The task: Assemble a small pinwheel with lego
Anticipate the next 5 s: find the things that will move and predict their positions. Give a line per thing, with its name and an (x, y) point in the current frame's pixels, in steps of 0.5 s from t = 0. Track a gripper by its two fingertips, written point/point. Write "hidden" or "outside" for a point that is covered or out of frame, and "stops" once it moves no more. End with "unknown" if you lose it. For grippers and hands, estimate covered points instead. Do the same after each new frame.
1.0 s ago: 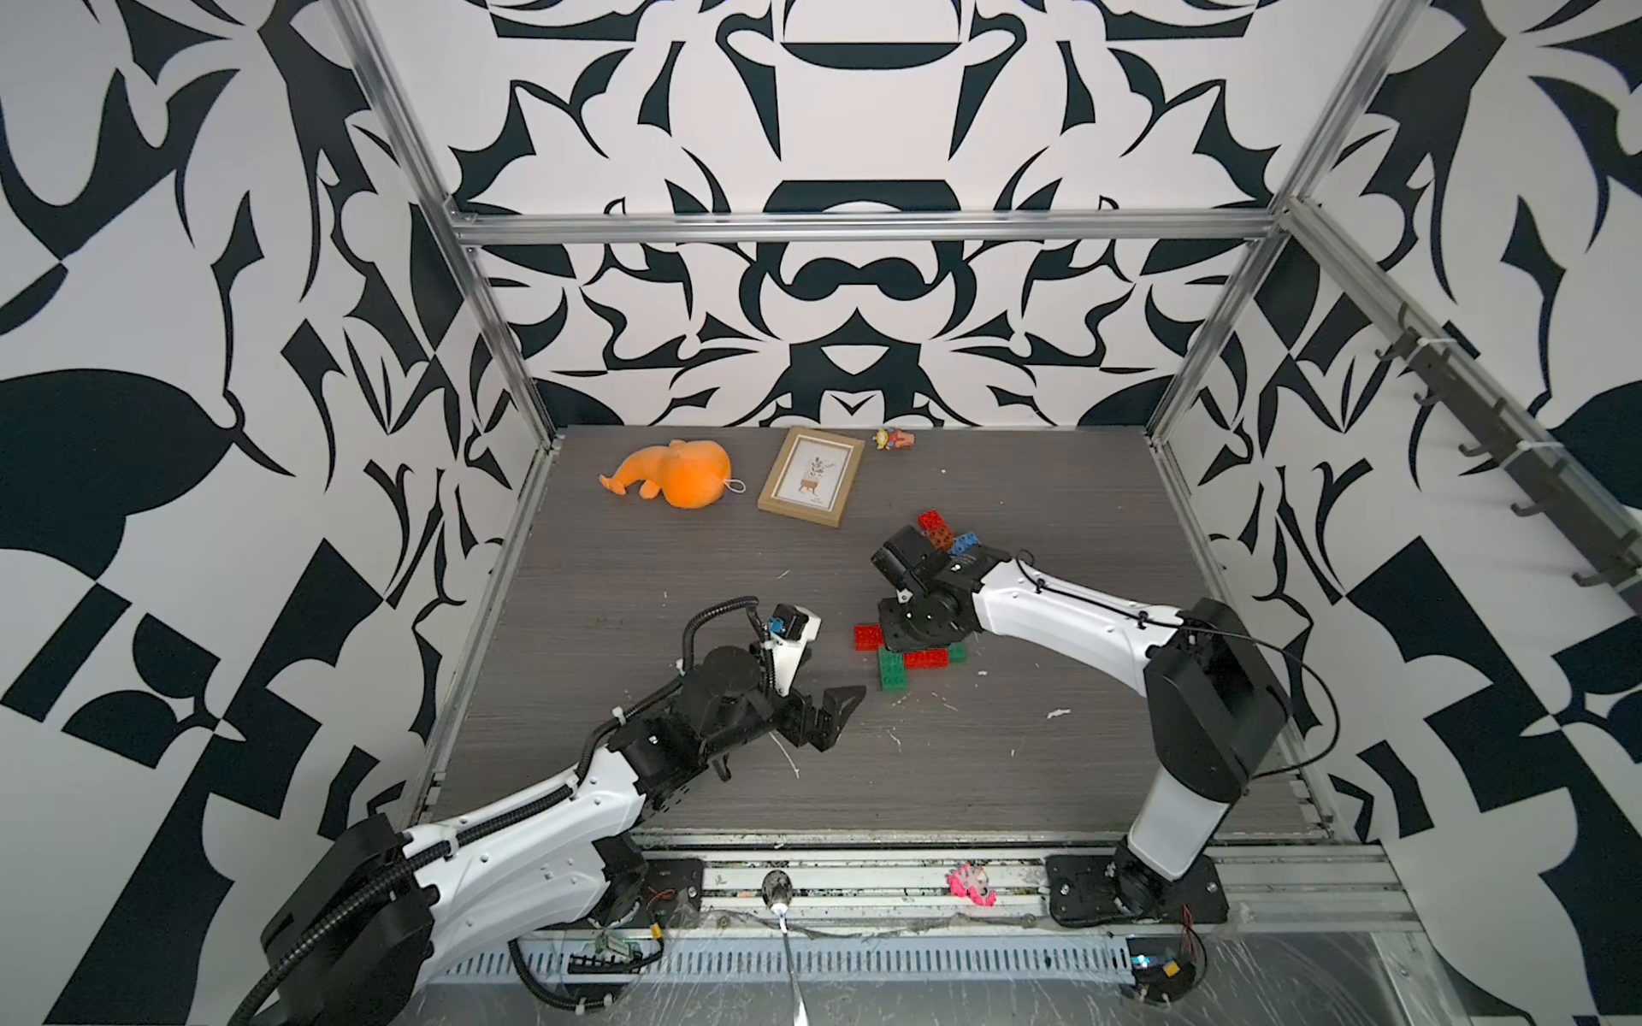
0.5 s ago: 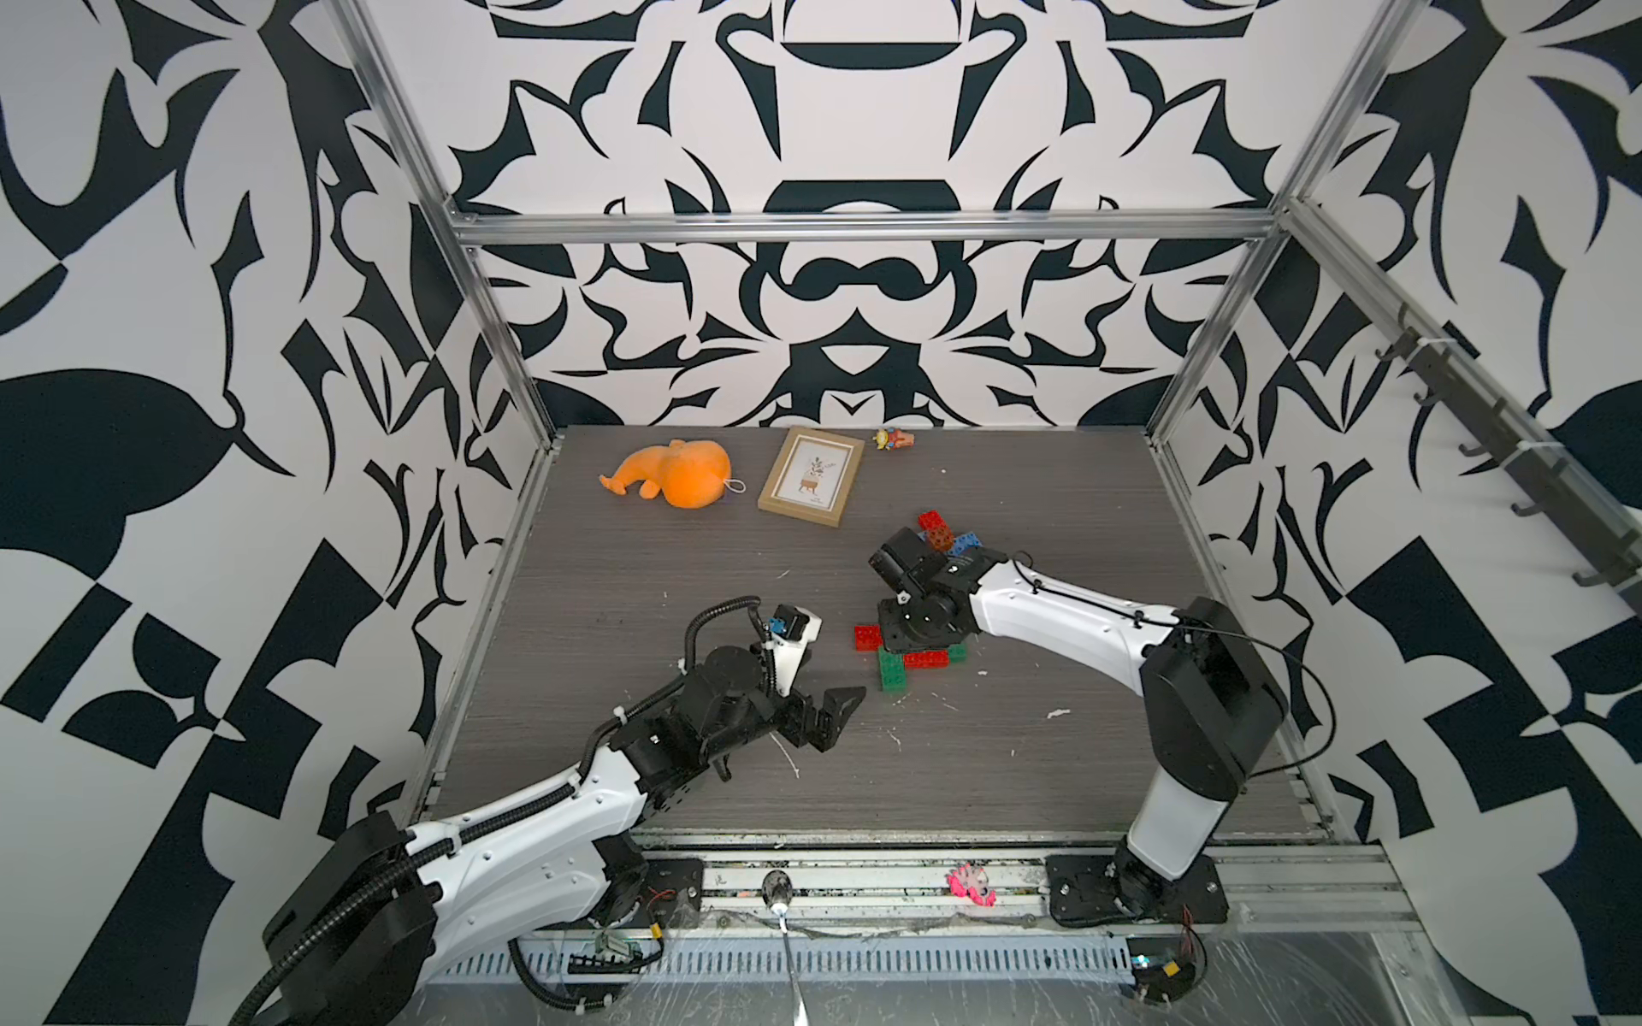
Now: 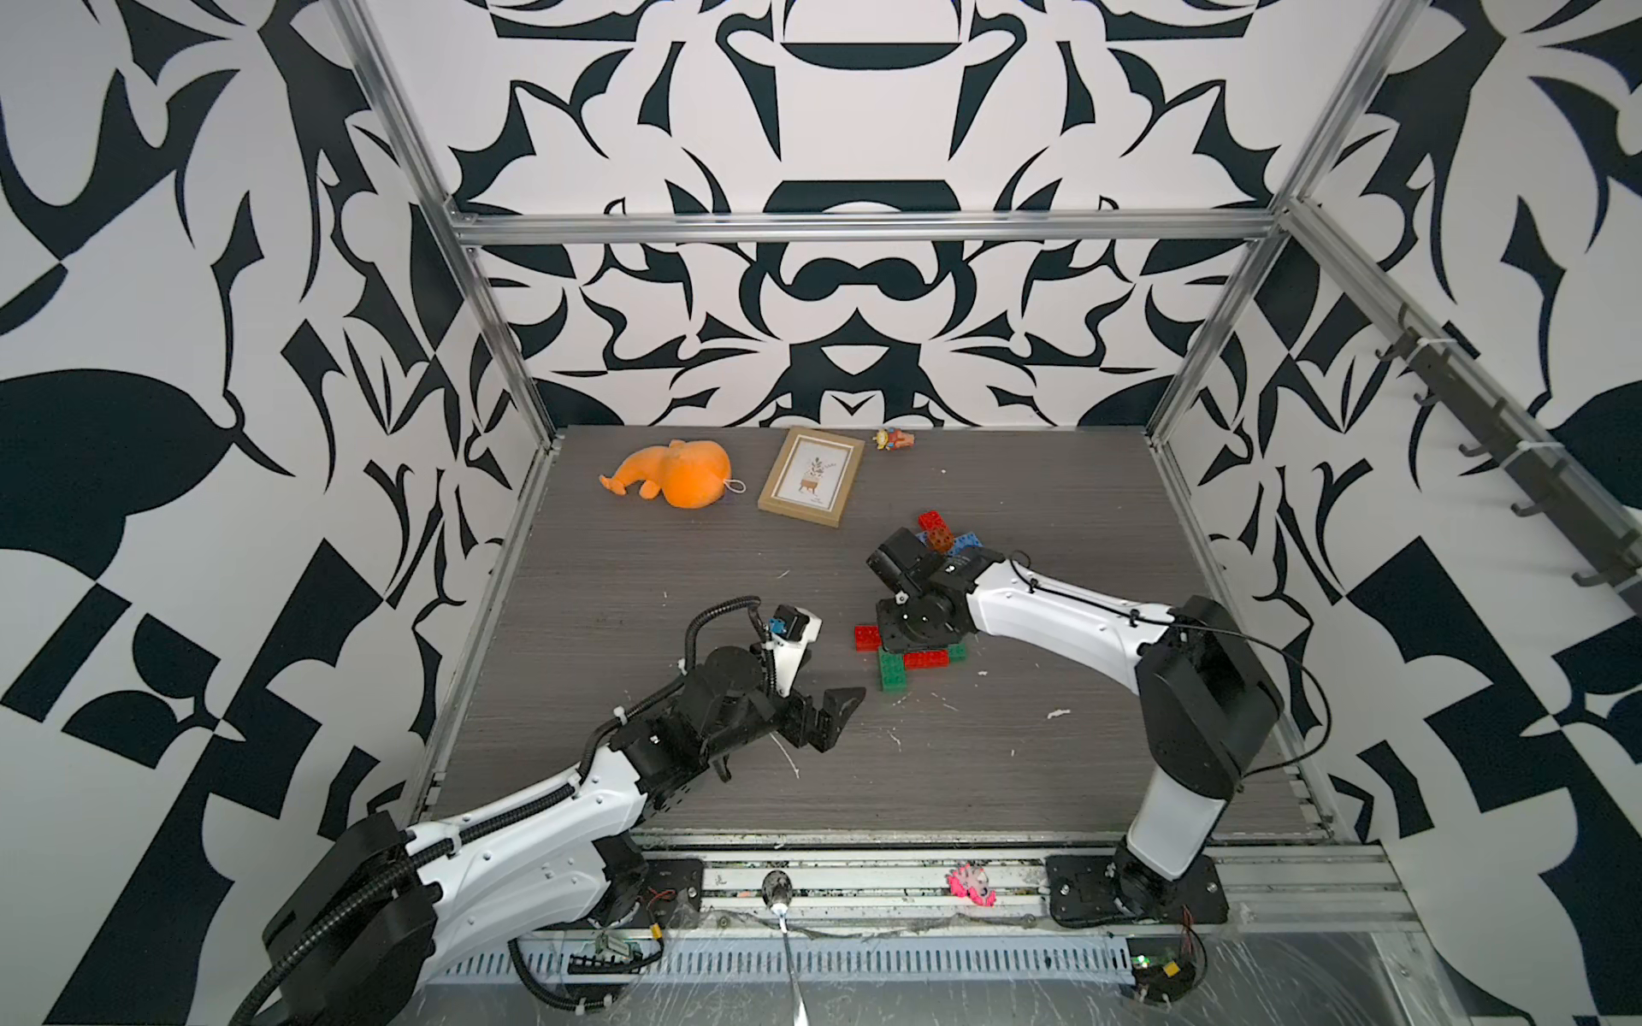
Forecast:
left gripper: (865, 687)/(829, 746) (865, 687)/(829, 746) (865, 687)/(829, 749) (863, 687)/(827, 749) (861, 686)/(825, 749) (854, 688)/(815, 752) (844, 705)/(798, 769) (833, 712)/(789, 778) stops
right gripper: (888, 649)/(898, 636) (885, 659)/(895, 644) (885, 662)/(895, 646) (878, 656)/(890, 643) (869, 656)/(883, 641) (891, 629)/(899, 610) (895, 618)/(895, 600) (904, 642)/(902, 624) (904, 664)/(901, 643) (902, 687)/(897, 661) (898, 693)/(892, 666)

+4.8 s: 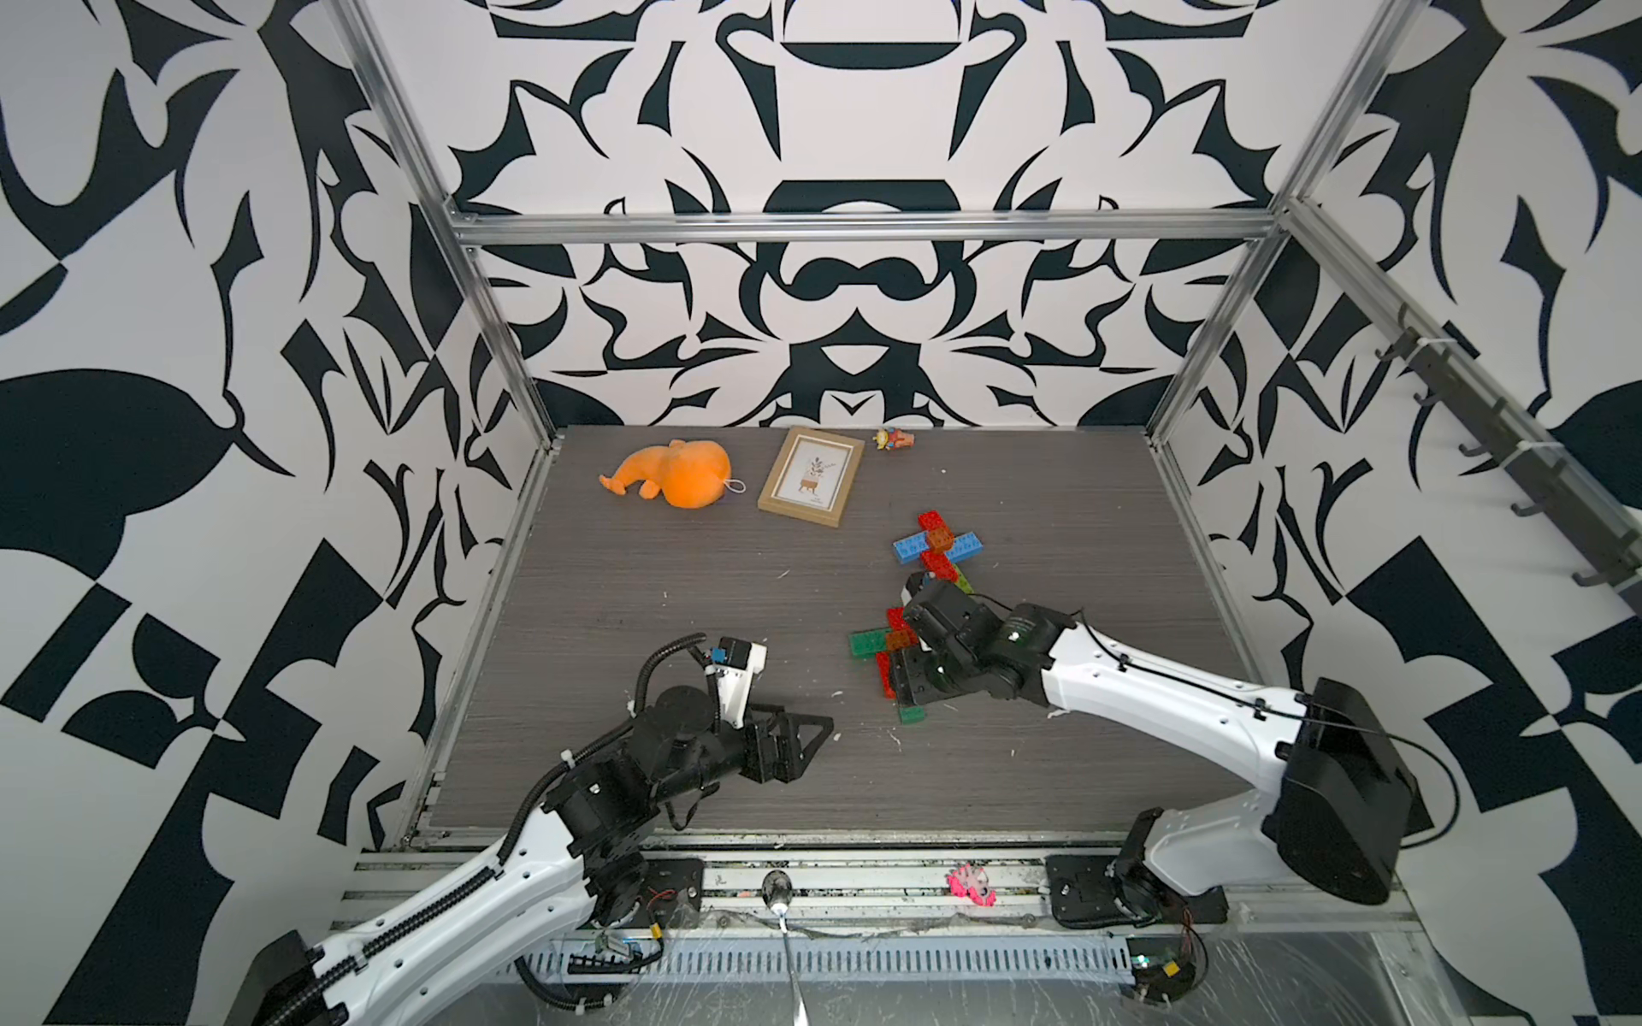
red and green lego pinwheel: (898, 662) (897, 661) (895, 659) (873, 611) (854, 577) stops
left gripper: (834, 721)/(793, 780) (838, 721)/(796, 779) (841, 721)/(800, 777) (840, 718)/(800, 776) (839, 714)/(799, 773) (837, 711)/(796, 770) (822, 657)/(797, 718) (729, 625)/(727, 672) (667, 599)/(680, 640) (678, 579)/(690, 627) (682, 575)/(693, 621)
right gripper: (900, 700)/(895, 672) (894, 683)/(888, 657) (888, 665)/(880, 642) (862, 609)/(856, 588) (842, 568)/(837, 549) (833, 562)/(830, 542) (860, 539)/(857, 506) (970, 588)/(972, 552) (1043, 632)/(1047, 596) stops

